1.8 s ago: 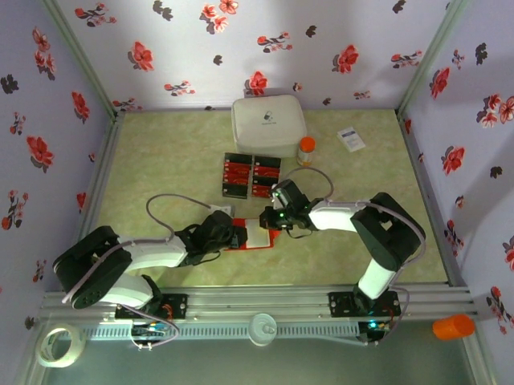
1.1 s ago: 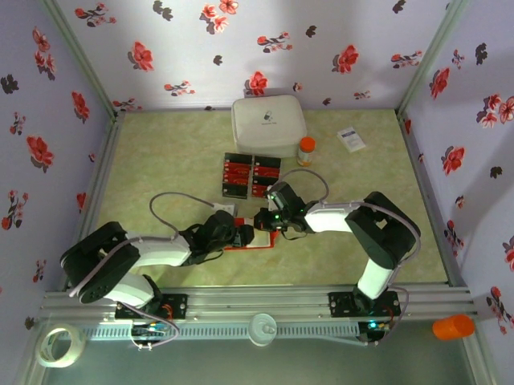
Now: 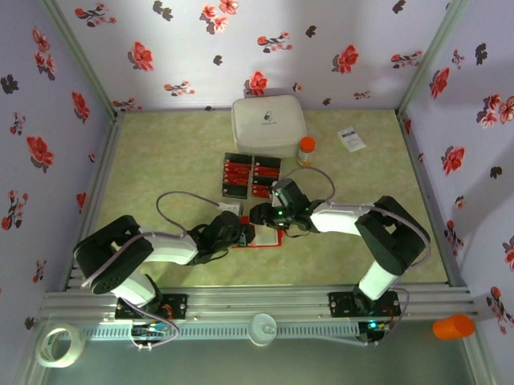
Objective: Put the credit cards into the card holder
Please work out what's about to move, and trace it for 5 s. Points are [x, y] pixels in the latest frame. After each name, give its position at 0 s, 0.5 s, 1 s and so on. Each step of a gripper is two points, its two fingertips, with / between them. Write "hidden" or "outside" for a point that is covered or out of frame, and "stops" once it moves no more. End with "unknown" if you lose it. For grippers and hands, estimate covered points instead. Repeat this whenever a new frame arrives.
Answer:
robot's left gripper: [246, 226]/[254, 226] [247, 227]/[252, 228] [247, 227]/[252, 228] [247, 228]/[253, 228] [236, 226]/[251, 227] [206, 222]/[229, 219] [198, 226]/[222, 221] [204, 223]/[228, 218] [216, 220]/[241, 219] [215, 221]/[242, 221] [207, 228]/[235, 228]
robot's right gripper: [249, 216]/[260, 219] [248, 215]/[260, 219] [249, 211]/[263, 216] [244, 213]/[256, 218] [242, 214]/[254, 219] [233, 215]/[245, 219] [228, 216]/[240, 221] [230, 210]/[241, 216] [240, 200]/[250, 207] [253, 181]/[268, 180] [264, 188]/[272, 184]

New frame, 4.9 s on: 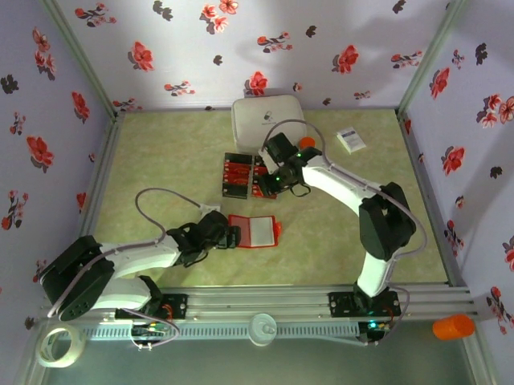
red credit card: [263, 192] [263, 192] [264, 192] [264, 192] [264, 192] hidden hidden [253, 210] [248, 213] [244, 219] [244, 221]
robot's left gripper: [208, 228]/[235, 228] [205, 228]/[232, 227] [204, 227]/[231, 226] [204, 227]/[231, 226] [204, 227]/[231, 226] [204, 227]/[231, 226] [198, 231]/[225, 230] [196, 233]/[224, 232] [196, 233]/[225, 232] [196, 232]/[224, 231] [202, 223]/[230, 222]
robot's right gripper: [264, 188]/[273, 184] [260, 190]/[267, 184] [262, 188]/[268, 182] [262, 187]/[265, 184] [262, 189]/[266, 184] [262, 187]/[262, 187] [254, 179]/[254, 179] [256, 201]/[256, 201] [252, 210]/[252, 210] [250, 215]/[250, 215] [250, 217]/[250, 217]

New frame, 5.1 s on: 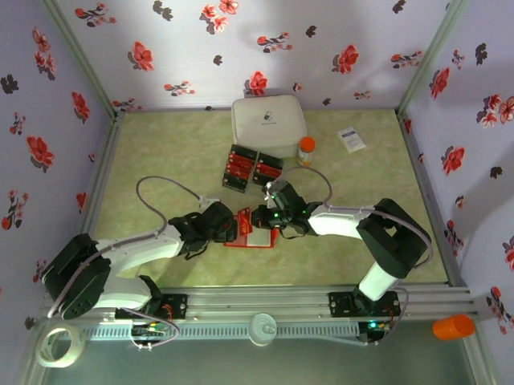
red credit card: [244, 221] [251, 216] [254, 216] [255, 218] [254, 220] [252, 222] [254, 224] [253, 226] [252, 229] stops
robot's right gripper: [250, 218]/[251, 218] [257, 212]/[258, 212] [260, 215]/[261, 215] [261, 216]/[261, 216] [259, 219]/[259, 219] [258, 222]/[258, 222] [260, 223]/[260, 223] [258, 224]/[258, 224] [257, 227]/[257, 227] [258, 231]/[258, 231] [256, 231]/[257, 232]

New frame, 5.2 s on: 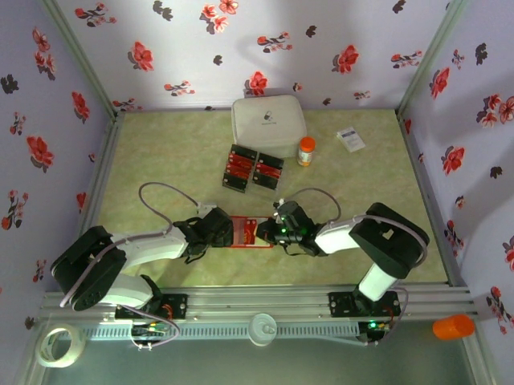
red credit card: [249, 232] [246, 231] [243, 231] [239, 231] stops
robot's left gripper: [199, 229]/[227, 228] [199, 229]/[227, 228] [195, 230]/[223, 228] [195, 230]/[223, 228] [194, 229]/[222, 226] [193, 230]/[221, 227] [193, 230]/[221, 227] [194, 230]/[221, 226] [188, 230]/[216, 225] [190, 230]/[218, 225] [196, 231]/[223, 228]
robot's right gripper: [254, 231]/[254, 231] [245, 229]/[253, 231] [247, 224]/[248, 224] [245, 229]/[246, 229] [240, 230]/[240, 229] [243, 227]/[244, 227] [244, 229]/[244, 229] [240, 227]/[240, 227] [240, 228]/[243, 227] stops

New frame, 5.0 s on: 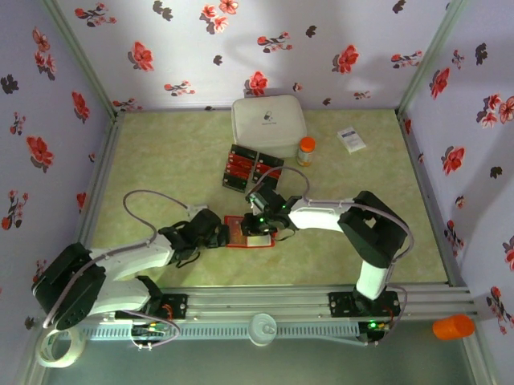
robot's left gripper: [196, 232]/[223, 228] [195, 232]/[223, 228] [195, 232]/[222, 228] [194, 232]/[222, 228] [207, 213]/[236, 209] [224, 221]/[253, 221] [226, 223]/[254, 223] [224, 227]/[251, 227] [223, 228]/[248, 228] stops
robot's right gripper: [242, 230]/[246, 229] [243, 227]/[244, 227] [243, 232]/[243, 232] [242, 230]/[242, 230] [263, 211]/[263, 211] [264, 215]/[264, 215] [263, 221]/[263, 221] [256, 223]/[257, 223] [254, 222]/[258, 222] [253, 219]/[264, 220] [255, 217]/[267, 217]

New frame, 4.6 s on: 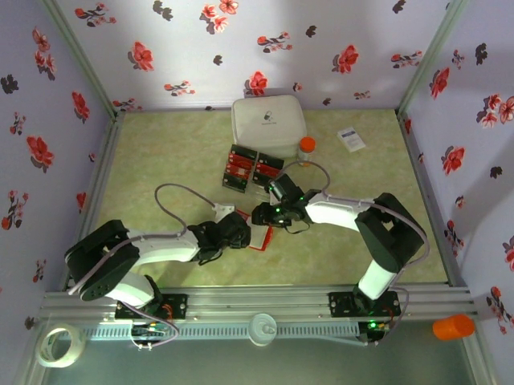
red card holder wallet: [249, 229] [249, 229] [251, 230] [257, 231] stops
robot's left gripper: [223, 228]/[246, 228] [223, 228]/[246, 228] [223, 228]/[246, 228] [224, 228]/[247, 228] [225, 228]/[248, 228] [231, 225]/[255, 225] [231, 226]/[257, 225] [234, 226]/[260, 225] [235, 227]/[258, 227] stops
robot's right gripper: [253, 219]/[264, 220] [257, 220]/[269, 220] [273, 232]/[274, 232] [282, 227]/[286, 226] [279, 211]/[283, 210] [273, 215]/[273, 215] [270, 222]/[271, 222] [264, 223]/[264, 223] [263, 222]/[263, 222] [260, 218]/[267, 219] [255, 218]/[265, 219]

